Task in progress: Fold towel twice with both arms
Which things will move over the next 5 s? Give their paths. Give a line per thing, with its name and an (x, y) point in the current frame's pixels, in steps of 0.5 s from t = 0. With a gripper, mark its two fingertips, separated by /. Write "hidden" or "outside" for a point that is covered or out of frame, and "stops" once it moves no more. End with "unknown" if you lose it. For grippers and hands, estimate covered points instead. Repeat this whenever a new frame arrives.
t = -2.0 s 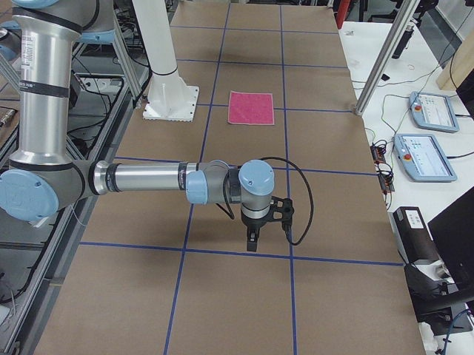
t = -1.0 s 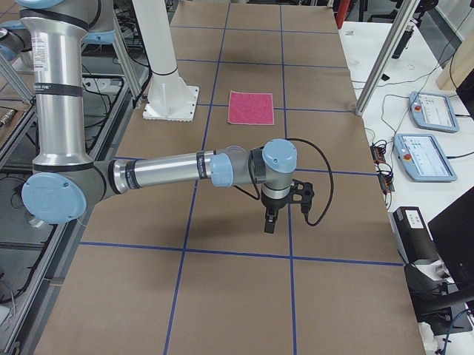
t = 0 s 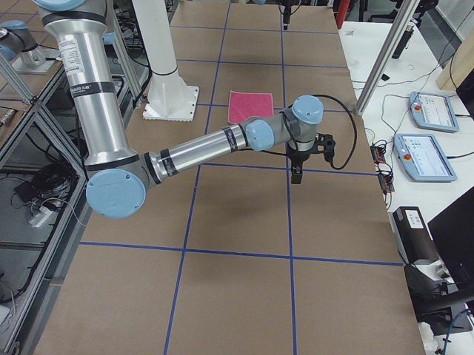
robot's left gripper: (283, 30)/(281, 35) (264, 59)/(267, 64) (241, 77)/(245, 83) (231, 83)/(236, 89) (231, 84)/(235, 90) (231, 86)/(234, 92) (231, 88)/(234, 94) stops
robot's right gripper: (293, 157)/(294, 178) (289, 140)/(287, 160) (282, 129)/(278, 149) stops

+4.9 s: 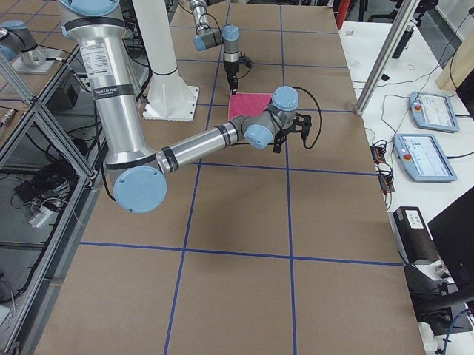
robot's right gripper: (281, 130)/(277, 149) (281, 130)/(277, 150) (280, 131)/(277, 150) (280, 130)/(277, 149) (280, 128)/(277, 148) (271, 115)/(266, 132) (255, 105)/(250, 121) (245, 104)/(240, 119) (239, 109)/(235, 121) (234, 112)/(230, 124) (233, 115)/(229, 125)

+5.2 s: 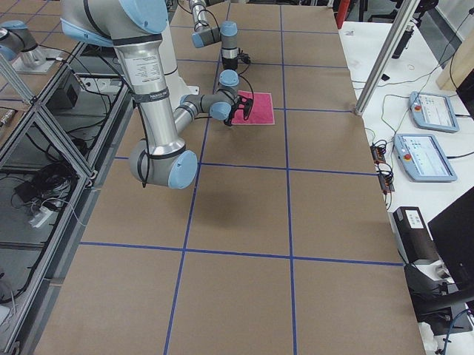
robot's left gripper: (231, 91)/(231, 91) (231, 91)/(231, 91) (231, 90)/(231, 91) (231, 90)/(231, 90) (229, 88)/(229, 88) (226, 87)/(226, 87) (227, 86)/(227, 86) (236, 82)/(236, 82) (241, 81)/(241, 82) (244, 83)/(244, 83) (252, 85)/(252, 85)
robot's right gripper: (232, 116)/(229, 125) (232, 119)/(230, 123) (232, 120)/(232, 120) (234, 116)/(234, 116) (231, 115)/(231, 115) (227, 111)/(227, 111) (226, 108)/(226, 108) (236, 111)/(236, 111) (250, 113)/(250, 113) (256, 114)/(256, 114) (257, 113)/(257, 113)

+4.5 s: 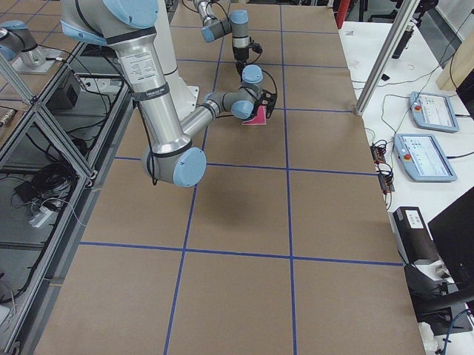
robot's left gripper: (244, 83)/(244, 83) (252, 85)/(252, 85) (255, 86)/(255, 86) (255, 87)/(255, 87) (255, 88)/(256, 88) (256, 87)/(256, 88) (254, 85)/(258, 88) (256, 80)/(263, 85) (264, 73)/(271, 77) (271, 65)/(277, 69) (272, 64)/(278, 68)
robot's right gripper: (256, 114)/(256, 114) (257, 113)/(257, 113) (258, 113)/(258, 113) (258, 117)/(258, 117) (258, 117)/(258, 117) (258, 116)/(258, 116) (262, 110)/(258, 118) (266, 103)/(259, 118) (263, 106)/(255, 121) (250, 111)/(243, 124) (248, 114)/(241, 126)

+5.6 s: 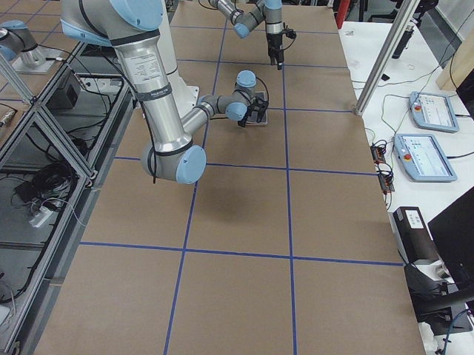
pink and grey towel: (256, 108) (256, 108) (256, 108) (254, 108) (250, 108) (246, 108) (240, 107) (233, 105) (227, 104) stops
robot's left gripper: (273, 64)/(279, 68) (273, 65)/(279, 69) (273, 65)/(279, 69) (273, 65)/(279, 69) (273, 65)/(279, 69) (273, 65)/(279, 69) (275, 64)/(281, 68) (275, 64)/(281, 68) (275, 64)/(281, 68) (270, 65)/(277, 69) (252, 70)/(260, 74)
robot's right gripper: (249, 114)/(243, 125) (249, 117)/(245, 125) (247, 120)/(247, 120) (251, 119)/(251, 119) (252, 119)/(252, 119) (233, 107)/(233, 108) (216, 97)/(216, 97) (212, 91)/(212, 91) (221, 80)/(216, 89) (241, 78)/(233, 92) (256, 93)/(248, 109)

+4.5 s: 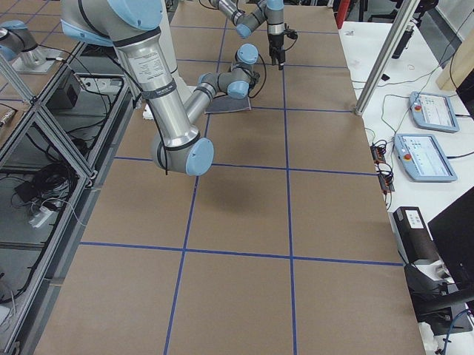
robot's left gripper: (271, 65)/(277, 69) (253, 70)/(261, 74) (236, 82)/(243, 88) (242, 85)/(245, 91) (245, 86)/(247, 92) (248, 89)/(249, 96) (248, 91)/(249, 96) (248, 92)/(249, 97) stops
robot's right gripper: (240, 77)/(232, 92) (256, 92)/(247, 108) (263, 104)/(254, 121) (264, 106)/(255, 122) stops

